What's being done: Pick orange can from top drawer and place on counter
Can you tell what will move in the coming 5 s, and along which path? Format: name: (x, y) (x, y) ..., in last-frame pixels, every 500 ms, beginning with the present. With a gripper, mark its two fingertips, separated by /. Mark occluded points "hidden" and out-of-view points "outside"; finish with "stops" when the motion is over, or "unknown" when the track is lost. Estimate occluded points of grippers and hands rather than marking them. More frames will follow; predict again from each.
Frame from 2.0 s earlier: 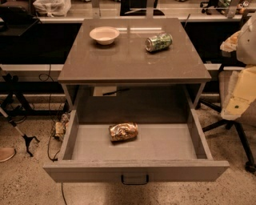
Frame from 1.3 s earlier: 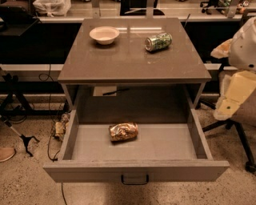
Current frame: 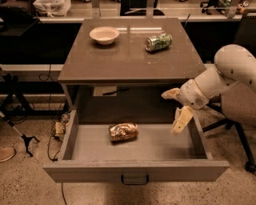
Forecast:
orange can: (124, 132) (124, 132) (124, 132) (124, 132) (118, 135) (114, 138) (116, 137) (118, 138) stops
robot gripper: (162, 95)/(173, 134) (148, 104)/(159, 143) (133, 113)/(146, 151) (123, 118)/(137, 156) (120, 125)/(130, 154) (121, 129)/(126, 150) (126, 127)/(129, 145) (129, 128)/(132, 146) (131, 129)/(133, 147) stops

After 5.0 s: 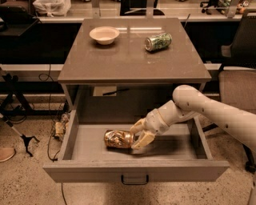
orange can: (119, 139) (119, 137) (120, 137) (120, 137) (120, 137) (120, 137) (120, 134) (120, 133) (124, 131) (129, 120) (129, 111)
robot gripper: (130, 130)/(133, 148) (129, 125)/(134, 149) (128, 116)/(140, 156) (123, 113)/(130, 155) (119, 113)/(122, 152) (116, 117)/(117, 147) (115, 123)/(115, 141) (116, 123)/(115, 141) (119, 121)/(119, 139) (123, 110)/(125, 128) (123, 100)/(124, 119)

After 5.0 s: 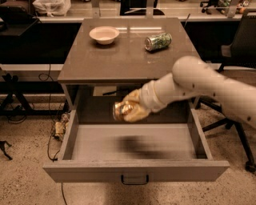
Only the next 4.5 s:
orange can: (129, 111) (129, 88) (123, 62) (119, 45) (119, 46) (118, 47) (117, 52) (119, 54) stops
robot gripper: (123, 100)/(124, 119) (122, 77)/(124, 96) (119, 50)/(118, 70) (116, 33)/(112, 53) (117, 34)/(112, 51) (117, 37)/(112, 52) (116, 43)/(111, 57) (121, 41)/(116, 58) (137, 29)/(125, 58) (147, 20)/(132, 58)

